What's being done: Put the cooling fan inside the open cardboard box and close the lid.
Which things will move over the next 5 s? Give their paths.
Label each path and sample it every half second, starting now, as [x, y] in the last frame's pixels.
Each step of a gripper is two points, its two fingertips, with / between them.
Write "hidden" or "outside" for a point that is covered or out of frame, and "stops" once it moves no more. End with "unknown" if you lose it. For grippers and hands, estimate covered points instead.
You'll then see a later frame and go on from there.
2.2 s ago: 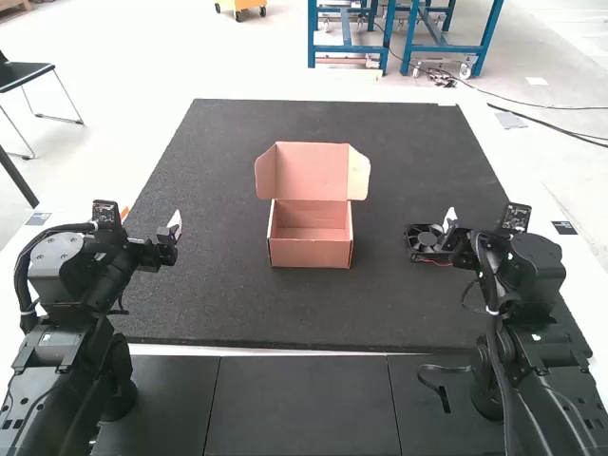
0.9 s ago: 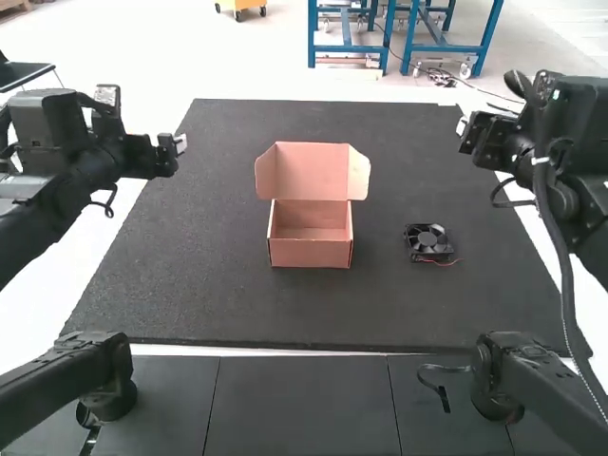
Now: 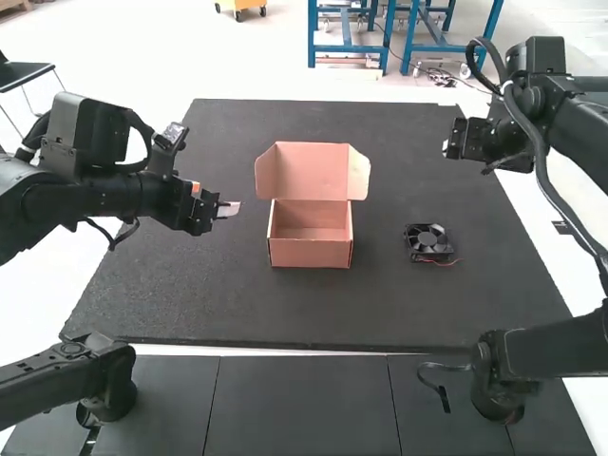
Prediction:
black cooling fan: [428, 243] [428, 243] [428, 243] [428, 243] [428, 243] [428, 243] [428, 243] [430, 244] [434, 244] [434, 241] [426, 219]
robot's left gripper: [195, 192]/[233, 207] [188, 194]/[228, 211] [185, 180]/[225, 197] [185, 180]/[225, 198] [184, 180]/[225, 198] [184, 179]/[225, 197] [184, 174]/[225, 192] [183, 170]/[225, 187] [183, 170]/[225, 187] [183, 169]/[225, 187] [185, 165]/[226, 182]
robot's right gripper: [449, 155]/[494, 160] [471, 214]/[514, 217] [459, 221]/[498, 222] [454, 224]/[491, 225] [451, 230]/[487, 232] [446, 230]/[480, 232] [444, 236]/[479, 238] [448, 243]/[481, 245] [452, 246]/[464, 247] [450, 245]/[450, 245] [453, 221]/[453, 221]

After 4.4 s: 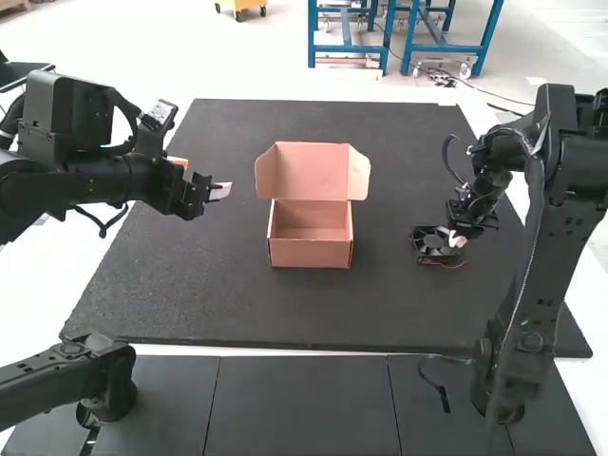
black cooling fan: [436, 245] [428, 224] [420, 202] [355, 214] [324, 237] [306, 232] [304, 221] [305, 214] [307, 210] [309, 216] [310, 220]
robot's left gripper: [183, 169]/[225, 187] [184, 165]/[226, 182] [176, 158]/[220, 171] [175, 157]/[219, 169] [177, 167]/[220, 178] stops
robot's right gripper: [453, 246]/[453, 246] [451, 227]/[451, 227] [453, 204]/[453, 204] [372, 215]/[372, 215] [352, 240]/[352, 240] [327, 233]/[327, 233] [323, 222]/[323, 222] [327, 211]/[327, 211] [329, 216]/[329, 216] stops

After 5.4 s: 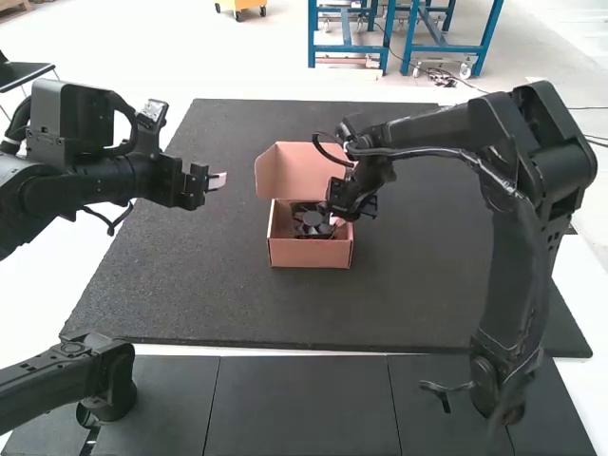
black cooling fan: [313, 222] [315, 235] stops
robot's left gripper: [177, 169]/[220, 178] [177, 168]/[220, 178] [182, 166]/[225, 174] [195, 159]/[237, 166] [200, 156]/[242, 162] [197, 160]/[237, 163] [199, 156]/[239, 159] [202, 161]/[242, 165] [218, 159]/[256, 164] [223, 161]/[261, 167] [224, 163]/[262, 168]
robot's right gripper: [334, 224]/[334, 224] [329, 229]/[337, 231] [314, 212]/[339, 217] [342, 168]/[364, 166] [357, 168]/[379, 160] [355, 168]/[378, 162] [359, 166]/[382, 160] [358, 172]/[381, 167] [364, 169]/[385, 165] stops

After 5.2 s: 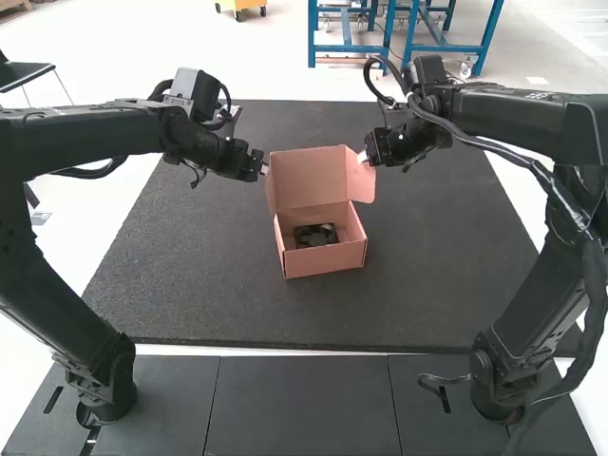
pink cardboard box: [318, 212] [319, 213] [319, 213] [319, 213] [319, 213] [319, 213] [319, 214] [319, 215] [320, 219] [321, 224] [321, 226]
robot's left gripper: [225, 166]/[263, 171] [233, 169]/[271, 175] [233, 170]/[271, 176] [233, 170]/[271, 176] [233, 172]/[270, 178] [232, 174]/[269, 181] [232, 178]/[269, 185] [237, 189]/[274, 197] [235, 195]/[272, 203] [237, 201]/[274, 210] [226, 211]/[263, 222]
robot's right gripper: [361, 162]/[380, 159] [362, 169]/[377, 166] [364, 166]/[370, 165] [366, 171]/[367, 171] [365, 171]/[365, 171] [360, 177]/[360, 177] [354, 178]/[354, 178] [355, 182]/[355, 182] [357, 197]/[357, 197] [360, 207]/[360, 207] [350, 211]/[375, 207]

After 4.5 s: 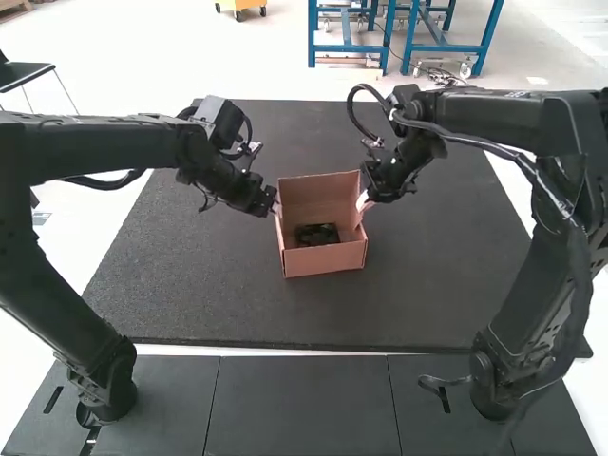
pink cardboard box: [321, 224] [321, 226] [321, 227] [321, 227] [321, 227] [321, 227] [321, 227] [321, 227] [321, 231] [321, 238] [321, 238]
robot's left gripper: [237, 201]/[274, 210] [226, 211]/[263, 222] [206, 184]/[245, 192] [226, 173]/[264, 182] [234, 161]/[272, 170] [252, 169]/[289, 178] [262, 170]/[299, 179] [266, 163]/[302, 170] [261, 182]/[297, 189] [255, 205]/[290, 213] [253, 220]/[287, 229]
robot's right gripper: [360, 207]/[360, 207] [350, 211]/[375, 207] [358, 189]/[385, 181] [379, 172]/[409, 157] [388, 190]/[419, 175] [390, 192]/[420, 177] [390, 193]/[421, 179] [388, 200]/[418, 186] stops

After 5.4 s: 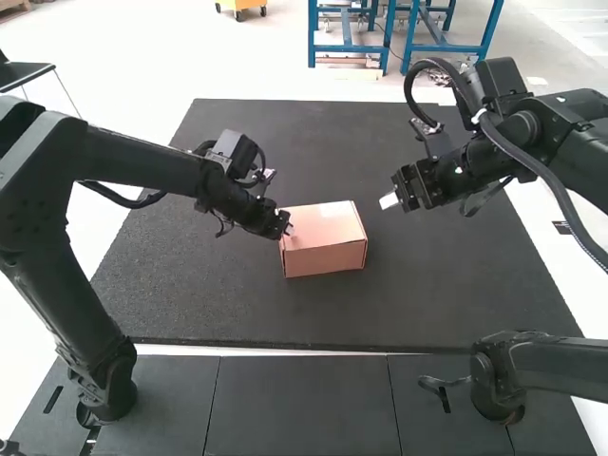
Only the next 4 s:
robot's left gripper: [255, 225]/[288, 234] [242, 211]/[278, 221] [214, 149]/[254, 156] [161, 154]/[205, 158] [147, 160]/[190, 167] [147, 185]/[187, 191] [155, 210]/[197, 217] [145, 212]/[189, 219] [145, 212]/[189, 219]
robot's right gripper: [387, 205]/[418, 192] [386, 206]/[417, 193] [384, 186]/[420, 174] [405, 153]/[448, 147] [456, 152]/[507, 149] [447, 200]/[495, 197] [436, 219]/[480, 219] [444, 217]/[489, 220] [445, 217]/[490, 220]

